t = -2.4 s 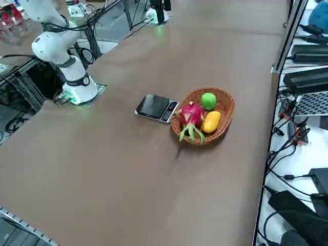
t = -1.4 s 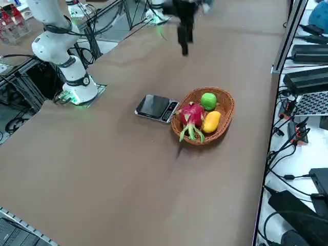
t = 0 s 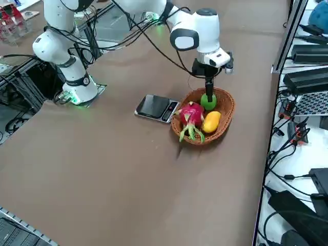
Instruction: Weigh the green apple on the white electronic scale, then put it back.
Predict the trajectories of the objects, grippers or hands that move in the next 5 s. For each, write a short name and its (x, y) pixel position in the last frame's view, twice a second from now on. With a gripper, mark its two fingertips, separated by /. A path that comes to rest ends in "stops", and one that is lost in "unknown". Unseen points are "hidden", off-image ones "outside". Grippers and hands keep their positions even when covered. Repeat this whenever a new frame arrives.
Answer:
green apple: (209, 101) (209, 101) (209, 101) (210, 101) (208, 97) (200, 81) (189, 70) (172, 75) (154, 81) (152, 86) (153, 92)
gripper: (211, 101)/(211, 89) (209, 106)/(210, 94) (208, 107)/(209, 96) (207, 108)/(208, 98) (211, 105)/(211, 97) (204, 87)/(206, 79) (185, 73)/(188, 65) (163, 74)/(166, 66) (147, 86)/(151, 77) (147, 94)/(151, 85) (150, 101)/(153, 92)

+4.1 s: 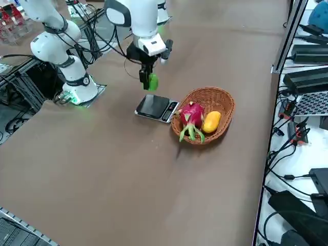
green apple: (150, 82) (152, 88) (154, 93) (155, 98) (155, 99) stops
gripper: (147, 88)/(150, 79) (148, 96)/(151, 87) (151, 102)/(154, 93) (153, 104)/(156, 95) (153, 105)/(155, 96) (153, 105)/(155, 96) (152, 106)/(154, 97) (151, 107)/(155, 94) (157, 99)/(161, 86) (167, 80)/(172, 67) (173, 71)/(177, 58)

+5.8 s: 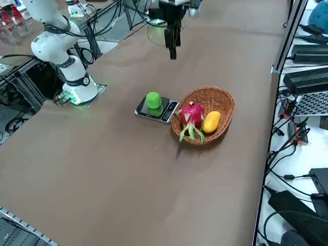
green apple: (154, 100) (154, 100) (154, 100) (154, 100) (154, 100) (154, 100) (154, 100) (154, 100) (154, 100) (156, 98) (167, 93)
gripper: (173, 59)/(178, 46) (167, 39)/(172, 27) (161, 40)/(167, 28) (160, 69)/(166, 57) (154, 88)/(159, 76) (151, 96)/(157, 84) (152, 101)/(158, 89) (152, 104)/(157, 92) (152, 106)/(156, 94) (153, 105)/(156, 96) (162, 101)/(165, 92)

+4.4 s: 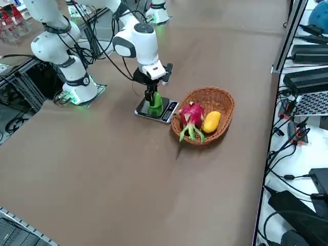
green apple: (154, 99) (164, 94) (176, 91) (190, 93) (205, 95) (208, 98) stops
gripper: (153, 105)/(156, 96) (159, 103)/(162, 94) (176, 94)/(178, 85) (200, 95)/(201, 85) (209, 101)/(210, 92) (208, 104)/(209, 95) (209, 105)/(210, 92) (217, 91)/(218, 78) (209, 61)/(210, 48) (182, 35)/(186, 23) (163, 19)/(169, 8)

